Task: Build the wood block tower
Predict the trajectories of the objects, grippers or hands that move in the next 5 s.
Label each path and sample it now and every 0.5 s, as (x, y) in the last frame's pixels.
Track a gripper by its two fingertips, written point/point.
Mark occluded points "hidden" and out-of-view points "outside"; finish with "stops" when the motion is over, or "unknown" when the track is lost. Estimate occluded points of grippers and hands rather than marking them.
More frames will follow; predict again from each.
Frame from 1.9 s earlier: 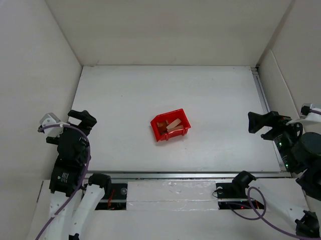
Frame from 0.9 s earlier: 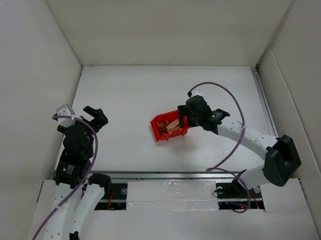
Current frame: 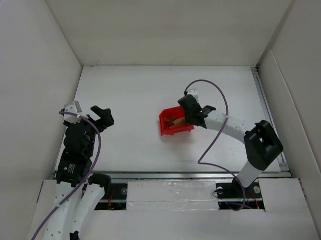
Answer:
red plastic bin: (176, 121) (189, 111) (188, 109) (185, 107) (178, 109) (175, 113) (182, 113) (189, 95) (176, 83) (173, 79) (173, 79)
long reddish-brown block: hidden hidden hidden (175, 127) (167, 137) (162, 143) (160, 145) stops
long pale wood block: (180, 121) hidden hidden hidden (149, 130) (144, 132) stops
short tan wood block: (177, 126) hidden hidden hidden hidden (153, 131) stops
orange-brown wood block: (169, 120) hidden hidden hidden hidden (153, 121) stops
robot's left gripper: (91, 117)/(109, 109) (92, 116)/(110, 109) (95, 116)/(113, 109) (95, 116)/(113, 110) (94, 116)/(112, 110) (94, 116)/(112, 110) (94, 116)/(112, 110) (92, 116)/(111, 109) (94, 116)/(113, 109) stops
robot's right gripper: (191, 118)/(192, 118) (206, 107)/(207, 106) (210, 102)/(211, 102) (191, 105)/(191, 104) (182, 105)/(183, 104) (182, 108)/(182, 107) (193, 106)/(194, 106) (209, 92)/(211, 92) (187, 86)/(188, 86) (183, 76)/(196, 79) (178, 58)/(196, 58)

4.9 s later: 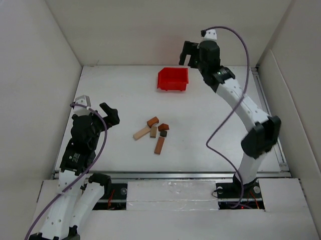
long reddish-brown block: (160, 145) (160, 145) (160, 145) (160, 145) (160, 145) (160, 145) hidden hidden (191, 130) (191, 128) (192, 127)
robot's right gripper: (181, 56)/(198, 58) (192, 94)/(208, 94) (203, 101)/(218, 100) (200, 105)/(216, 106) (167, 120)/(184, 117) (151, 139)/(168, 137) (154, 146)/(166, 146) (163, 146)/(168, 146) (181, 132)/(187, 132) (189, 128)/(194, 128) (188, 126)/(200, 126)

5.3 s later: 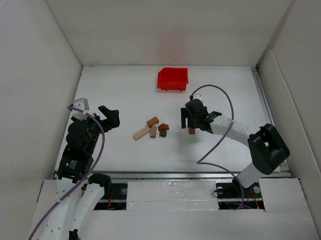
long pale wood block: (142, 133) (142, 133) (142, 133) hidden hidden (153, 124) (189, 119) (192, 122) stops
robot's left gripper: (99, 115)/(117, 110) (99, 115)/(118, 110) (97, 116)/(115, 110) (94, 116)/(113, 110) (94, 116)/(112, 110) (93, 117)/(111, 110) (95, 117)/(113, 110) stops
robot's right gripper: (184, 124)/(198, 123) (151, 125)/(165, 124) (137, 128)/(151, 131) (134, 129)/(146, 132) (132, 134)/(137, 134) (158, 120)/(164, 119) (189, 117)/(194, 117) (191, 122)/(196, 122) stops

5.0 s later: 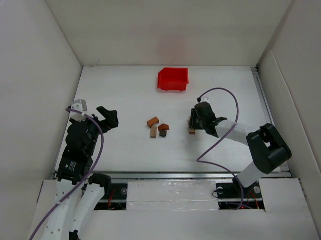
robot's left gripper: (97, 116)/(116, 110) (97, 116)/(116, 110) (97, 116)/(116, 110) (97, 116)/(116, 110) (97, 116)/(116, 110) (97, 116)/(116, 110) (98, 116)/(116, 110) (98, 116)/(117, 110) (98, 116)/(117, 110) (99, 115)/(118, 110) (123, 109)/(139, 104)
robot's right gripper: (190, 123)/(195, 124) (190, 123)/(195, 123) (190, 123)/(195, 123) (191, 124)/(195, 124) (191, 124)/(195, 125) (189, 125)/(195, 125) (190, 125)/(195, 125) (190, 124)/(196, 125) (189, 125)/(196, 125) (188, 120)/(199, 120) (185, 116)/(195, 115)

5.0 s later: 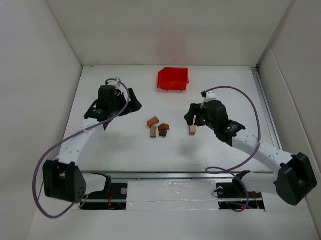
short tan wood block: (153, 131) (153, 131) (153, 131) (153, 131) (153, 131) (153, 131) (153, 131) (153, 131) (154, 130) (154, 127) (166, 118)
robot's left gripper: (125, 110)/(141, 105) (130, 114)/(148, 110) (141, 107)/(157, 106) (152, 118)/(161, 121) (148, 118)/(158, 123) (144, 122)/(155, 125) (146, 129)/(155, 129) (150, 130)/(158, 131) (152, 127)/(158, 128) (151, 127)/(156, 127) (165, 106)/(169, 108)
robot's right gripper: (185, 117)/(195, 115) (169, 129)/(178, 126) (160, 130)/(171, 129) (185, 120)/(197, 119) (181, 127)/(191, 124) (179, 127)/(189, 124) (178, 128)/(188, 125) (179, 129)/(188, 125) (179, 129)/(188, 125) (176, 130)/(185, 126) (175, 135)/(178, 126)

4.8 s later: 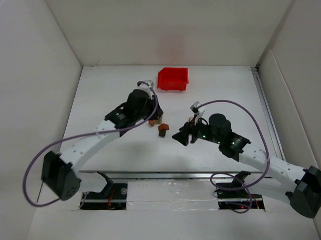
short tan wood block: (159, 118) (170, 118) (171, 121) (171, 123) (171, 123) (171, 122) (172, 121) (186, 112) (189, 115) (191, 118) (192, 120)
robot's left gripper: (157, 112)/(162, 112) (171, 110)/(173, 112) (171, 113)/(172, 117) (171, 114)/(172, 118) (171, 114)/(172, 118) (172, 113)/(172, 117) (164, 103)/(170, 115) (115, 104)/(134, 99) (115, 122)/(135, 121) stops
robot's right gripper: (172, 136)/(178, 130) (174, 134)/(175, 123) (173, 128)/(173, 116) (173, 126)/(172, 116) (172, 125)/(171, 116) (170, 124)/(169, 118) (170, 121)/(170, 117) (185, 112)/(190, 112) (189, 114)/(194, 114) (189, 118)/(194, 118) (190, 120)/(196, 120)

